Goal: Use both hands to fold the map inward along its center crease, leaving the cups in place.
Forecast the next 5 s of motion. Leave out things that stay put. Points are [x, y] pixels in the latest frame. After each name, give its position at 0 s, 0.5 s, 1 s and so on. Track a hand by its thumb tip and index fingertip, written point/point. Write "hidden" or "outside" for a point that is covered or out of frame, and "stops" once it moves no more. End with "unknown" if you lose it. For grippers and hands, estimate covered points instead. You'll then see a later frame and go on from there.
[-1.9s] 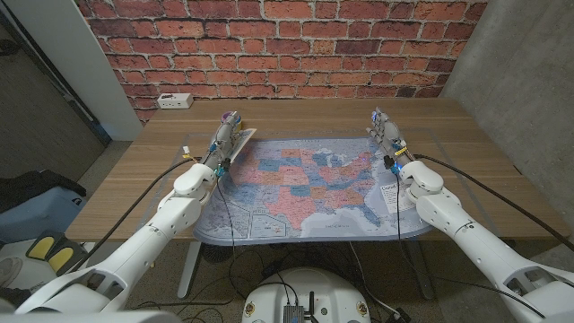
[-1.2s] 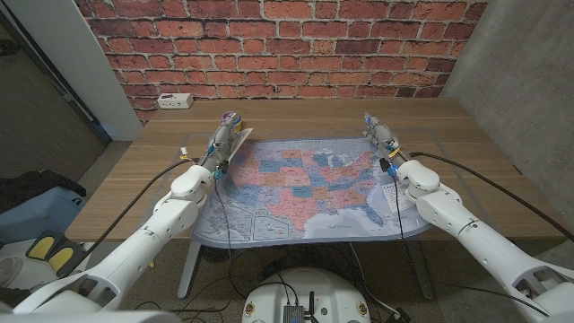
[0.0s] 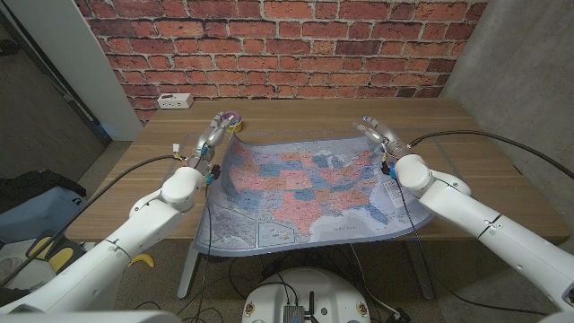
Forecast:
United States map: [306, 187] [306, 187] [306, 187] [306, 187] [306, 187] [306, 187] [306, 187] [307, 187] [307, 187] [302, 186] [291, 183]
left robot hand: [232, 118]/[221, 113] [226, 118]/[213, 113] [222, 122]/[204, 117] [226, 130]/[201, 124] [235, 138]/[205, 132] [244, 145]/[216, 139] [243, 149]/[221, 143] [236, 150]/[218, 145] [229, 152]/[215, 147] [220, 146]/[206, 142] [211, 132]/[196, 127]
right robot hand: [356, 126]/[363, 118] [354, 134]/[362, 125] [351, 142]/[363, 133] [351, 148]/[366, 139] [353, 153]/[369, 143] [355, 156]/[372, 146] [358, 160]/[374, 148] [359, 161]/[375, 149] [361, 161]/[376, 149] [362, 162]/[377, 151] [363, 165]/[377, 153]

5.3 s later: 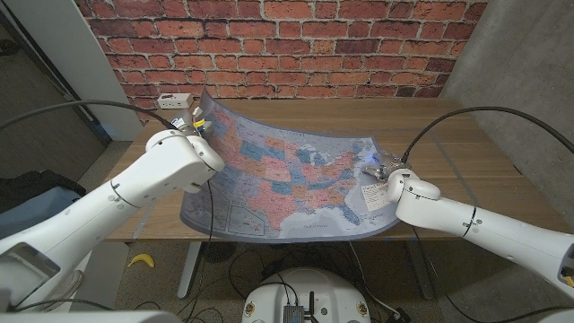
United States map: [286, 180] [283, 176] [279, 173] [279, 170] [281, 167] [285, 164] [291, 162] [298, 163] [303, 165] [309, 168] [314, 170]
left robot hand: [210, 124]/[194, 118] [218, 112]/[199, 99] [230, 102]/[212, 87] [244, 97]/[228, 82] [257, 94]/[243, 81] [271, 94]/[255, 84] [286, 100]/[272, 94] [302, 111]/[289, 106] [314, 119]/[301, 114] [324, 125]/[312, 121] [329, 130]/[325, 132]
right robot hand: [362, 169]/[375, 153] [358, 166]/[370, 147] [352, 169]/[363, 149] [348, 173]/[358, 154] [345, 171]/[355, 154] [345, 170]/[355, 153] stops

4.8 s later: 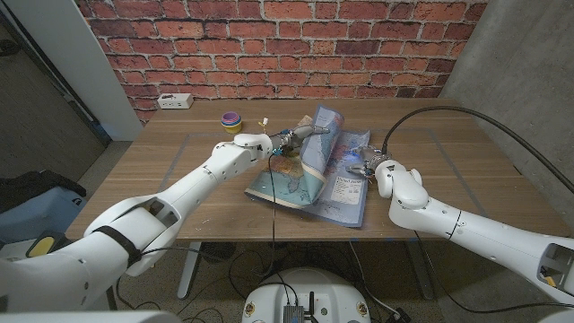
United States map: [312, 169] [318, 171] [325, 172] [331, 172] [332, 173] stops
left robot hand: [329, 131]/[320, 128] [330, 130]/[333, 138] [332, 129]/[340, 141] [336, 129]/[344, 140] [337, 131]/[344, 141] [337, 131]/[344, 142] [338, 132]/[343, 144] [340, 133]/[342, 146] [336, 132]/[341, 142] [329, 128]/[340, 136] [319, 120]/[335, 126]
right robot hand: [346, 169]/[356, 150] [354, 169]/[360, 150] [363, 169]/[368, 149] [373, 163]/[379, 143] [384, 140]/[394, 120] [380, 127]/[390, 111] [366, 131]/[375, 119] [357, 142]/[360, 131] [355, 149]/[355, 138] [355, 153]/[357, 142] [356, 156]/[360, 145]

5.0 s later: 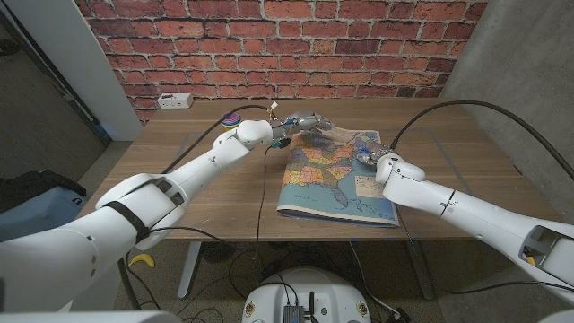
left robot hand: [319, 120]/[335, 126] [316, 112]/[328, 114] [310, 115]/[321, 118] [305, 120]/[308, 132] [305, 123]/[303, 124] [306, 126]/[300, 118] [307, 129]/[301, 119] [305, 134]/[300, 126] [299, 141]/[296, 143] [296, 145]/[291, 156] [300, 146]/[291, 160]

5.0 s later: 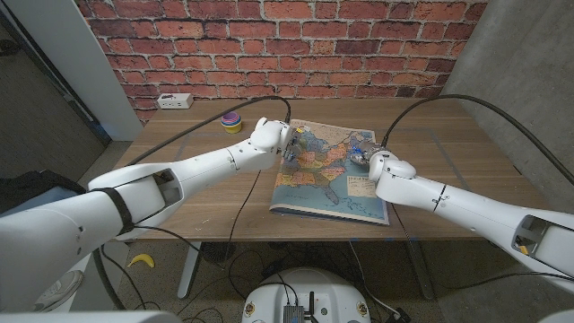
left robot hand: [300, 146]/[291, 160] [301, 144]/[295, 158] [308, 135]/[303, 140] [309, 141]/[307, 135] [326, 153]/[311, 139] [323, 147]/[309, 130] [313, 145]/[308, 139] [312, 158]/[303, 162] [311, 171]/[298, 183] [306, 181]/[294, 195] [301, 186]/[290, 201]

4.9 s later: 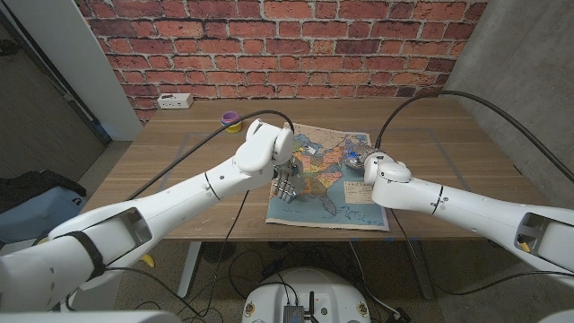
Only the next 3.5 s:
left robot hand: [301, 186]/[290, 201] [301, 186]/[289, 202] [302, 185]/[297, 200] [308, 174]/[310, 183] [305, 152]/[316, 150] [303, 136]/[309, 126] [295, 126]/[296, 112] [290, 120]/[289, 105]
right robot hand: [343, 161]/[349, 149] [343, 161]/[348, 148] [342, 161]/[347, 148] [341, 160]/[346, 147] [338, 151]/[342, 137] [340, 135]/[344, 126] [349, 127]/[348, 115] [355, 125]/[352, 109]

